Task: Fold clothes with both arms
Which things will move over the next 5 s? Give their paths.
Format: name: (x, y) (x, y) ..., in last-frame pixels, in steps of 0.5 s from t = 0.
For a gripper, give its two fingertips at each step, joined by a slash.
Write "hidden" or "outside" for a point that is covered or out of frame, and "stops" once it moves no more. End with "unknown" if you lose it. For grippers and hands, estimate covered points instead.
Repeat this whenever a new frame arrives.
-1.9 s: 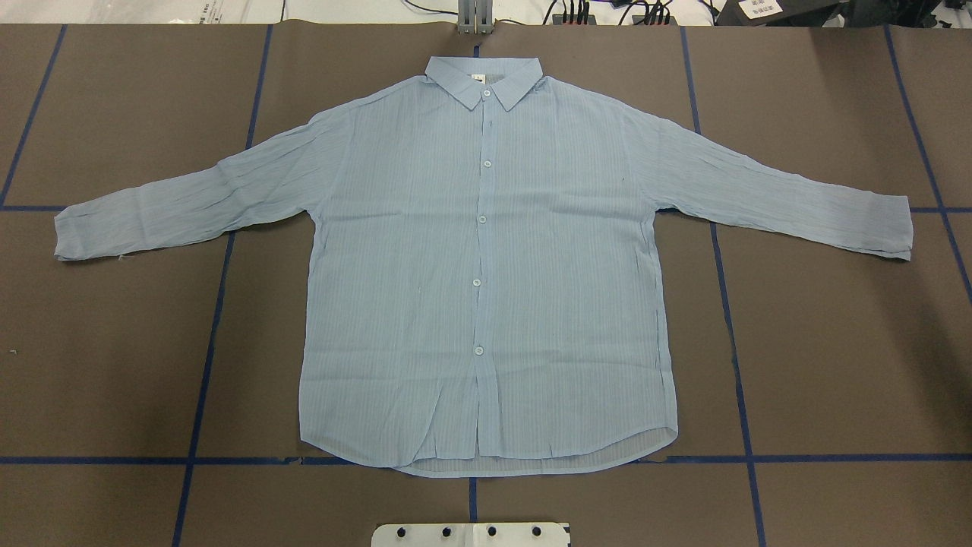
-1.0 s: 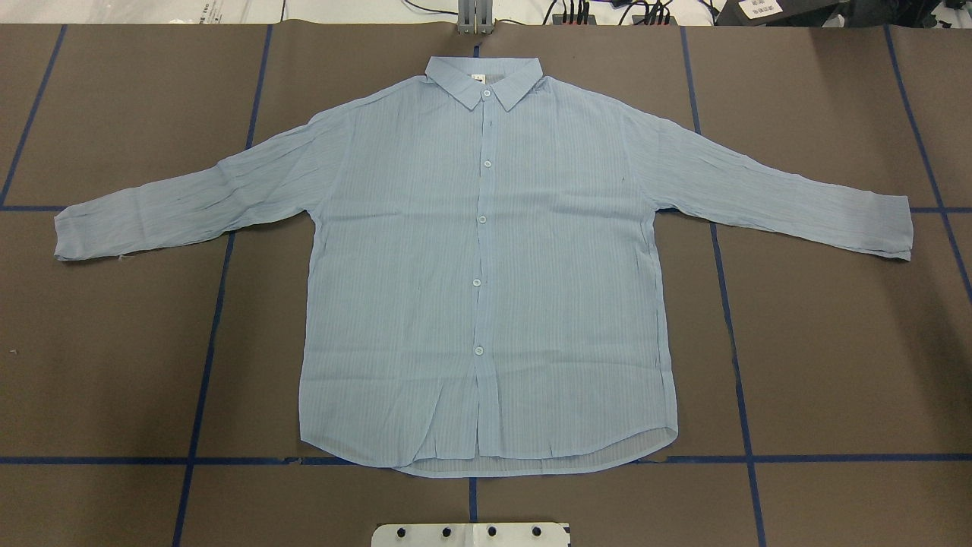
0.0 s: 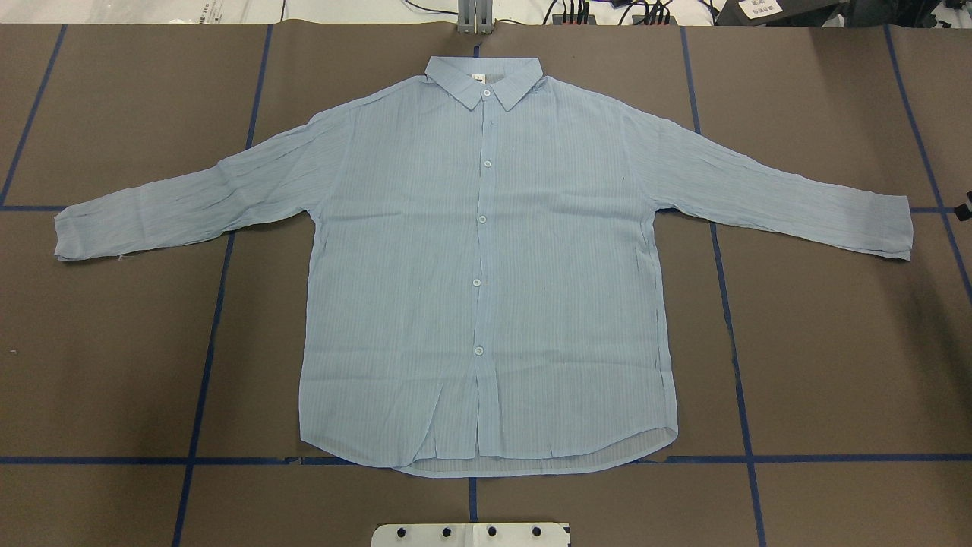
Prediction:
light blue button-up shirt: (484, 264) (484, 264) (484, 264) (484, 264) (484, 264) (484, 264) (484, 264) (484, 264) (481, 264) (473, 265) (457, 266)
robot's right gripper: (960, 215)/outside (916, 189)/(965, 187) (880, 191)/(930, 191) (876, 202)/(925, 202) (884, 202)/(931, 201) (889, 205)/(932, 204) (891, 204)/(924, 204) (896, 201)/(902, 201) (870, 182)/(871, 182) (778, 168)/(779, 168) (628, 118)/(628, 118)

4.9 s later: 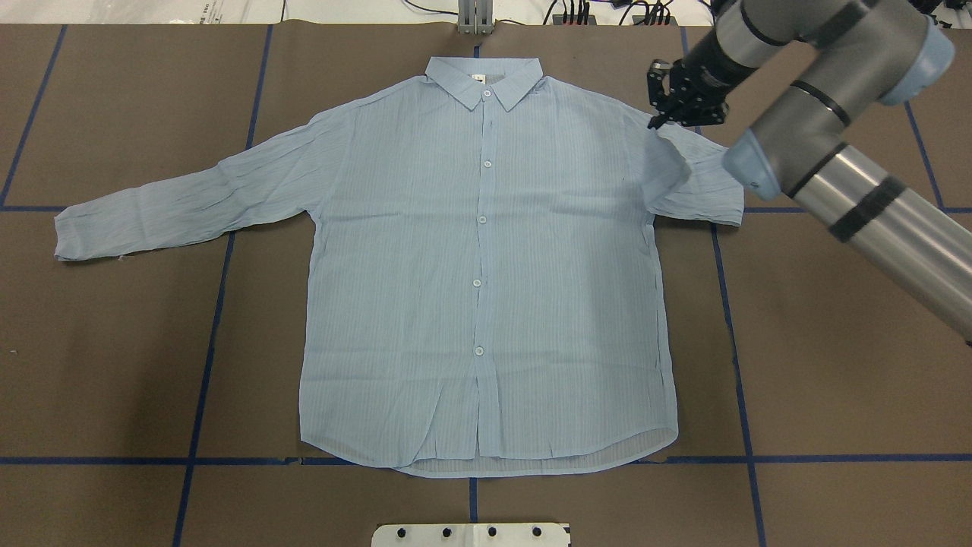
robot's left gripper: outside outside outside outside outside outside outside/(28, 225) (17, 239)/(59, 240) (33, 235)/(76, 237) (28, 242)/(72, 243) (39, 252)/(84, 251)
robot's right gripper: (650, 127)/(651, 127) (486, 102)/(487, 102) (421, 124)/(421, 124) (390, 140)/(398, 148) (356, 125)/(395, 163) (419, 117)/(458, 159) (458, 125)/(496, 165) (466, 131)/(505, 171) stops

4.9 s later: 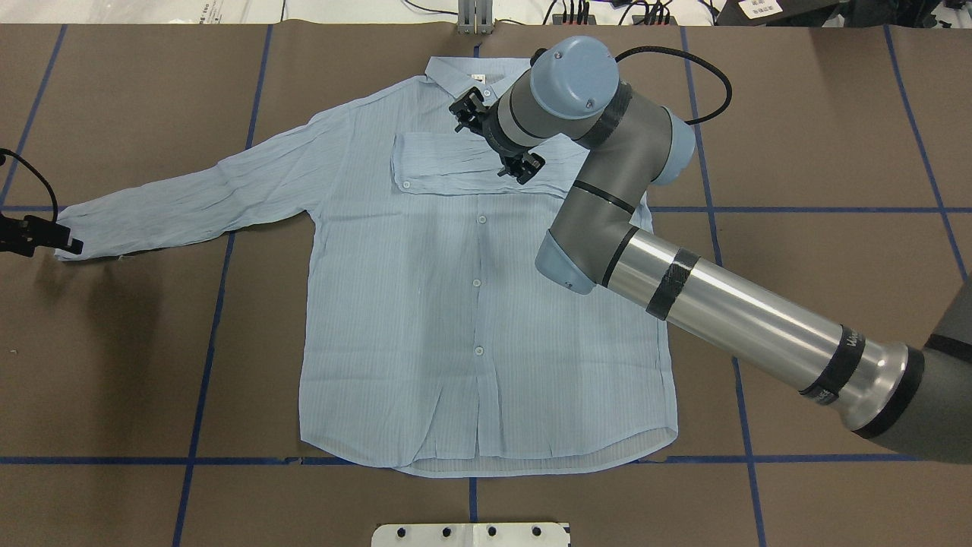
light blue button-up shirt: (447, 269) (447, 269) (453, 269) (466, 270) (481, 272) stops
robot's left gripper: (37, 251)/(81, 249) (56, 255)/(86, 254) (104, 238)/(106, 238) (258, 186)/(259, 185) (425, 185)/(426, 184) (499, 161)/(500, 160) (515, 145)/(519, 141) (517, 186)/(556, 152) (501, 200)/(543, 163) (452, 211)/(490, 178) (418, 186)/(456, 155)
robot's right gripper: (462, 130)/(501, 170) (473, 133)/(512, 173) (476, 135)/(515, 175) (502, 130)/(540, 169) (559, 130)/(600, 165) (572, 128)/(613, 163) (584, 125)/(625, 161) (604, 125)/(644, 161) (600, 143)/(641, 178) (604, 246)/(649, 281) (629, 333)/(671, 372)

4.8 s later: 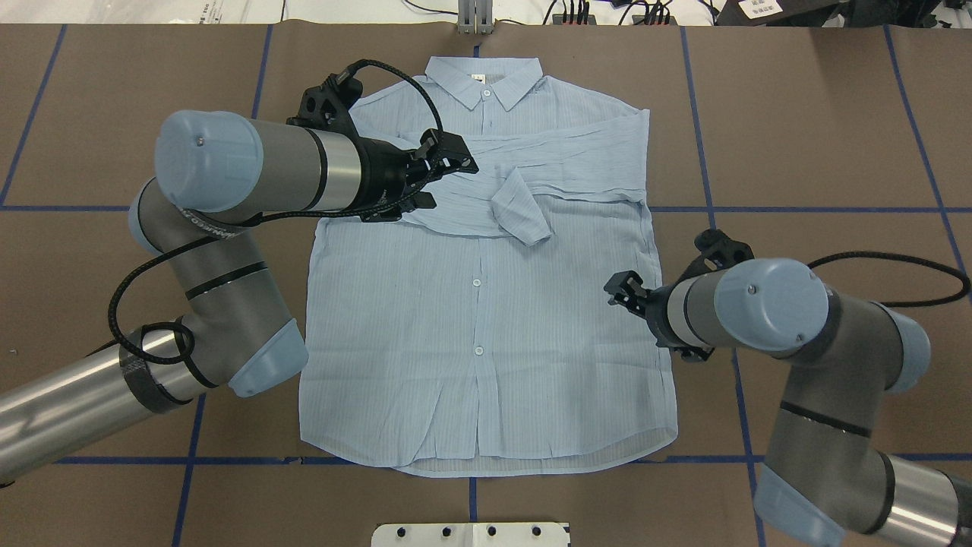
light blue button-up shirt: (488, 275) (488, 275) (488, 275) (488, 275) (488, 275) (488, 275) (488, 276) (495, 283) (504, 293) stops
robot's left gripper: (435, 199)/(473, 167) (406, 175)/(444, 147) (399, 170)/(438, 142) (397, 171)/(435, 144) (396, 172)/(435, 144) (397, 171)/(436, 143) (396, 171)/(435, 142) (346, 226)/(384, 196) (303, 335)/(346, 312) (304, 415)/(350, 392) (306, 441)/(347, 421)
robot's right gripper: (615, 299)/(659, 338) (640, 363)/(679, 403) (650, 397)/(687, 436) (659, 410)/(684, 436) (661, 419)/(679, 437) (662, 428)/(673, 440) (670, 439)/(670, 439) (691, 456)/(691, 456) (710, 481)/(710, 481) stops

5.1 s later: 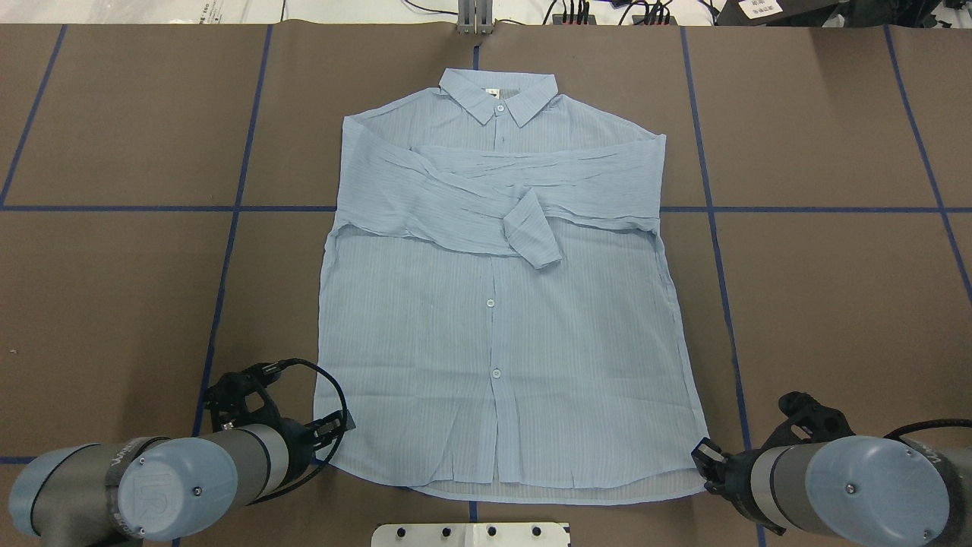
light blue button-up shirt: (507, 296) (507, 296) (507, 296) (507, 297) (507, 303) (508, 308) (508, 295) (508, 274) (506, 248) (504, 224) (503, 207)
robot's left gripper: (307, 443)/(346, 423) (313, 450)/(346, 434) (322, 459)/(341, 448) (331, 455)/(332, 454) (332, 478)/(332, 478) (332, 502)/(333, 501) (331, 418)/(331, 418) (333, 315)/(334, 314) (336, 256)/(336, 256) (342, 205)/(342, 204) (330, 161)/(331, 161)
robot's right gripper: (712, 484)/(712, 484) (712, 483)/(712, 483) (711, 482)/(711, 482) (713, 481)/(713, 481) (712, 479)/(712, 479) (708, 477)/(708, 477) (712, 402)/(712, 402) (730, 337)/(730, 337) (711, 278)/(711, 278) (699, 208)/(699, 208) (702, 161)/(702, 161)

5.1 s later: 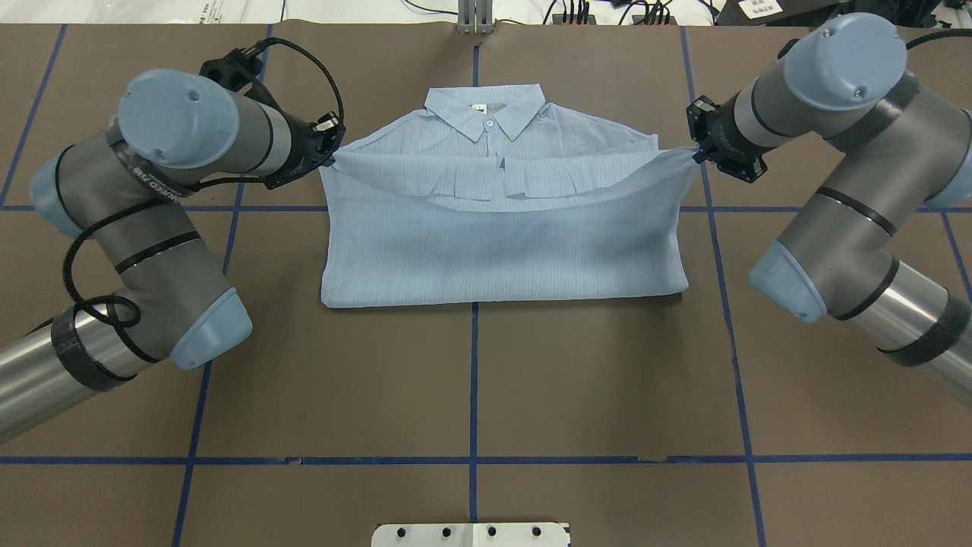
robot's left gripper: (330, 158)/(331, 158) (337, 154)/(338, 153) (340, 150)/(340, 150) (340, 147)/(340, 147) (339, 147)/(340, 147) (326, 150)/(343, 139) (308, 136)/(351, 109) stops
robot's right gripper: (698, 156)/(698, 156) (679, 142)/(679, 142) (670, 136)/(670, 136) (667, 140)/(667, 140) (664, 141)/(664, 141) (646, 127)/(662, 141) (637, 134)/(678, 171) (651, 200)/(686, 242) (645, 230)/(672, 272) (652, 247)/(678, 286) (659, 257)/(676, 283)

